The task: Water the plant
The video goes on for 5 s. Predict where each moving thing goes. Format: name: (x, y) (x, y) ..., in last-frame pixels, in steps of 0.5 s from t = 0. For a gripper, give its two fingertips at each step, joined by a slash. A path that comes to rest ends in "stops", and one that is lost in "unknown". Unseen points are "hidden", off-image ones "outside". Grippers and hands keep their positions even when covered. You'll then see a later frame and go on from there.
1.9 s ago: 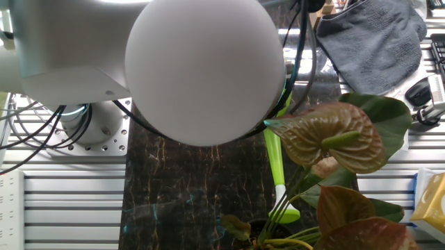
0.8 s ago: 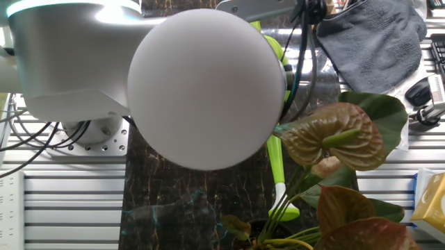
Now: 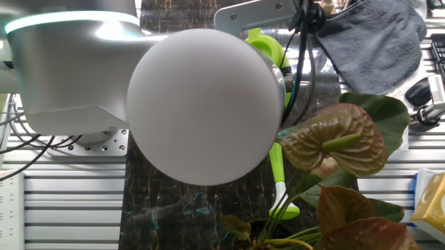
gripper: (256, 83)/(265, 81) (255, 84)/(264, 83) (255, 84)/(264, 83) (255, 85)/(264, 83) (254, 88)/(263, 86) (254, 89)/(263, 88) stops

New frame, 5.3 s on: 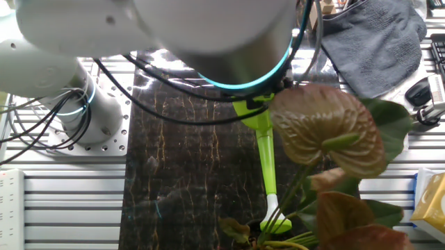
green watering can: (261, 121) (260, 121) (259, 120) (260, 118) (260, 115) (261, 113) (260, 112) (259, 110) (257, 106) (256, 103) (255, 98)
gripper: (254, 90)/(262, 89) (254, 90)/(263, 89) (254, 90)/(263, 89) (256, 86)/(264, 85) (255, 82)/(264, 81) (255, 78)/(264, 77) (255, 73)/(264, 72) (255, 67)/(263, 67) (253, 61)/(262, 61) (253, 58)/(261, 58) (251, 54)/(259, 54)

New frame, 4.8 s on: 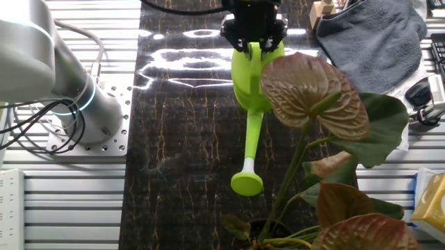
green watering can: (256, 100) (254, 96) (252, 92) (255, 90) (260, 87) (262, 86) (262, 86) (264, 86) (264, 87) stops
gripper: (252, 55)/(260, 55) (251, 52)/(259, 52) (249, 49)/(257, 49) (254, 48)/(262, 48) (258, 46)/(266, 46) (259, 46)/(267, 46) (261, 47)/(268, 47) (262, 47)/(270, 48) (262, 49)/(269, 49) (262, 50)/(269, 51) (261, 53)/(268, 53)

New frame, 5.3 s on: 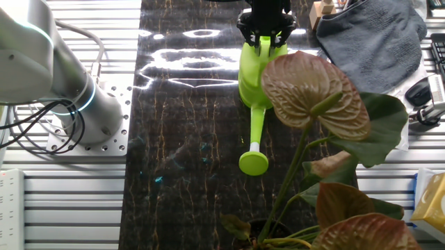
green watering can: (261, 90) (263, 90) (265, 90) (266, 90) (270, 88) (270, 88) (272, 89) (273, 89) (275, 90) (282, 91) (282, 90)
gripper: (260, 53)/(268, 54) (261, 53)/(269, 53) (261, 54)/(268, 54) (263, 54)/(270, 53) (266, 52)/(273, 51) (266, 52)/(273, 51) (266, 53)/(273, 52) (267, 53)/(275, 52) (273, 54)/(280, 53) (280, 55)/(287, 54) (281, 54)/(288, 53)

